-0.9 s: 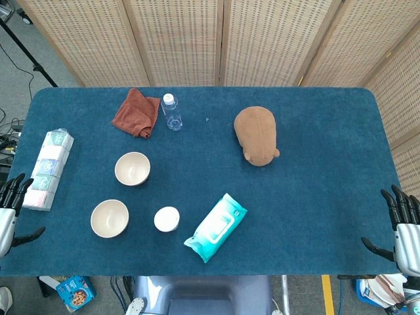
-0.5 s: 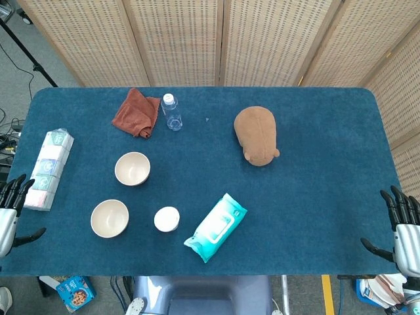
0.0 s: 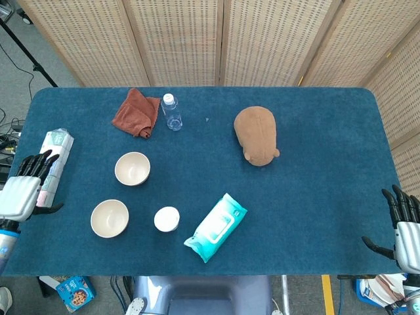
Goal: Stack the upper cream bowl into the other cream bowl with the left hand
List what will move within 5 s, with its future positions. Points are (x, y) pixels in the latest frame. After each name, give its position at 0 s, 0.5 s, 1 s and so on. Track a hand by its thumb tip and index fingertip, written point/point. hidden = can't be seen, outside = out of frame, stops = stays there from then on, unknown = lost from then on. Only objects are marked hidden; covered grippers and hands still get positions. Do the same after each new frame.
cream bowl: (133, 169) (133, 169) (135, 167) (138, 164) (134, 164) (118, 175) (107, 200) (106, 211) (108, 217) stops
left robot hand: (63, 204)/(58, 155) (96, 186)/(105, 146) (113, 181)/(119, 162) (127, 179)/(129, 176) (121, 175)/(123, 170) (102, 188)/(106, 184) (90, 214)/(93, 212) (89, 224)/(92, 222) (86, 230)/(99, 211) (78, 243)/(95, 217) (74, 246)/(91, 219)

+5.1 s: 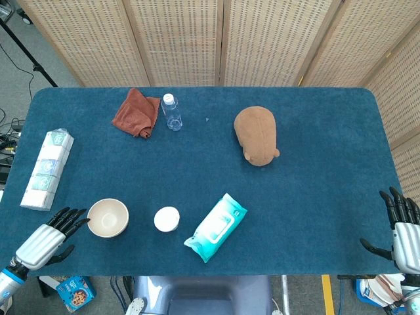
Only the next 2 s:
left robot hand: (73, 246)/(90, 219) (75, 246)/(91, 220) (74, 246)/(91, 221) (71, 246)/(84, 213) (66, 247)/(72, 201)

